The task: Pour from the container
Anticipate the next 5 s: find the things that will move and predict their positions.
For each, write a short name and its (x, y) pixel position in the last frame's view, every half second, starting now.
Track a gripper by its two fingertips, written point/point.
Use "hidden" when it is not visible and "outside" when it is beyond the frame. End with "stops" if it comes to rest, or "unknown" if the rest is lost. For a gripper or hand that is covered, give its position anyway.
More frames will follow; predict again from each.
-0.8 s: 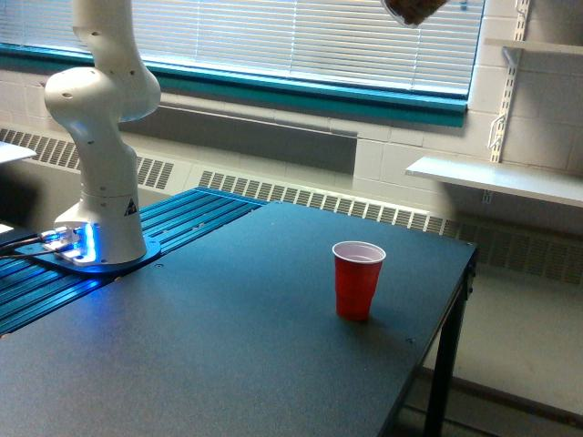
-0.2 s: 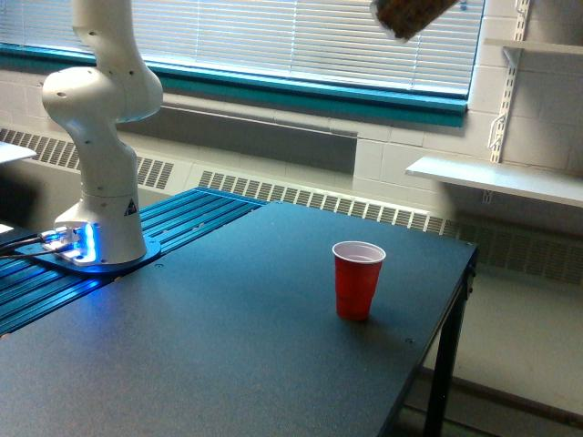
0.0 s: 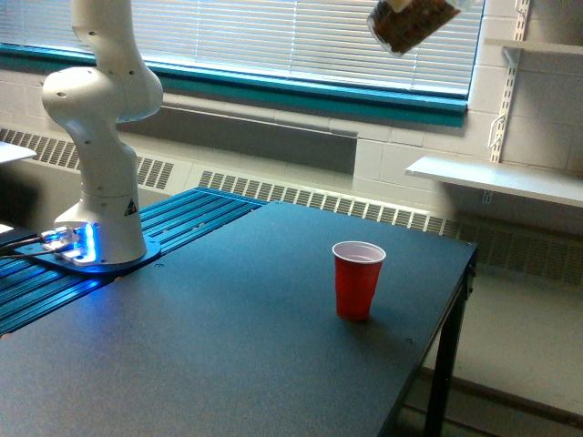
clear plastic cup: (419, 10) (414, 26) (400, 50) (376, 84) (348, 117) (326, 144) (320, 162) (319, 177) (319, 189) (320, 194) (325, 196)
gripper: (418, 14)/(422, 14) (412, 34)/(415, 35) (395, 59)/(396, 60) (371, 96)/(372, 97) (344, 129)/(345, 129) (322, 155)/(322, 155) (316, 170)/(316, 170) (315, 187)/(315, 186) (316, 197)/(315, 196) (316, 201)/(315, 200) (320, 202)/(320, 202)

